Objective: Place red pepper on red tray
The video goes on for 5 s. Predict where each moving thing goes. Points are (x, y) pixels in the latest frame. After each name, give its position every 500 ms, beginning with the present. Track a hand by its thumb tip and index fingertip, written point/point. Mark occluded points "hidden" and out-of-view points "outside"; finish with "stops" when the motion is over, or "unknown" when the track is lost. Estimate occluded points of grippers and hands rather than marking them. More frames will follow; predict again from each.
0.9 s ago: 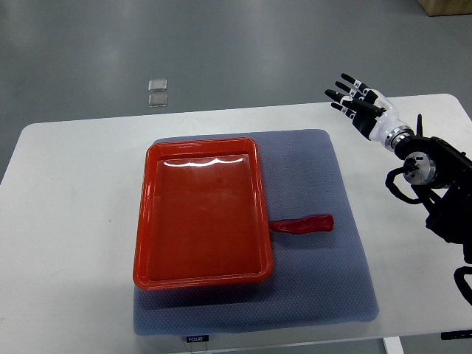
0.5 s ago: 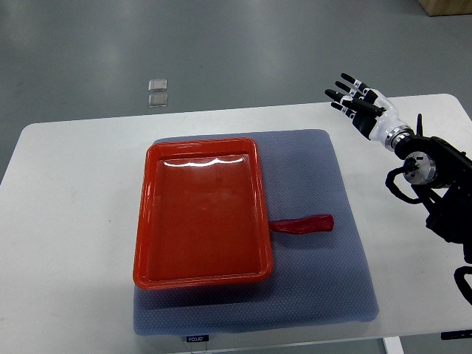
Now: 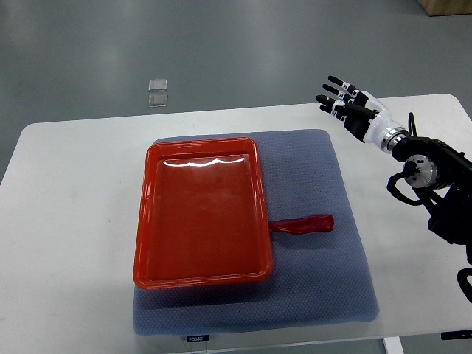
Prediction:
red pepper: (302, 224) (302, 224) (302, 224) (302, 224) (302, 224) (302, 224) (302, 224) (302, 224) (302, 224) (305, 224) (315, 224)
five-fingered robot hand: (334, 108)/(329, 77) (330, 108)/(322, 76) (312, 108)/(312, 75) (297, 128)/(293, 89) (296, 169)/(276, 127) (310, 196)/(283, 160) (325, 223)/(290, 194) (330, 234)/(294, 209) (328, 235)/(296, 213) (328, 233)/(303, 215) (329, 229)/(313, 215)

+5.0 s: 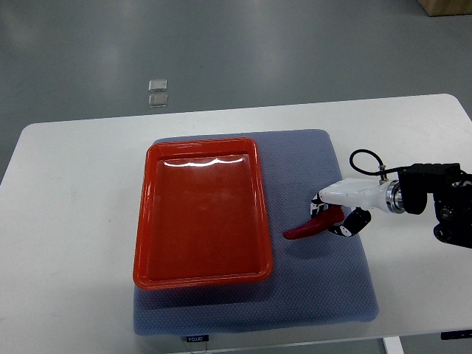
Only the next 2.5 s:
red pepper: (315, 224) (283, 174) (197, 189) (198, 212) stops
five-fingered robot hand: (329, 229)/(313, 215) (297, 181)/(281, 166) (213, 191)/(195, 177) (217, 212)/(184, 190) (244, 139)/(223, 103) (295, 95)/(304, 68)

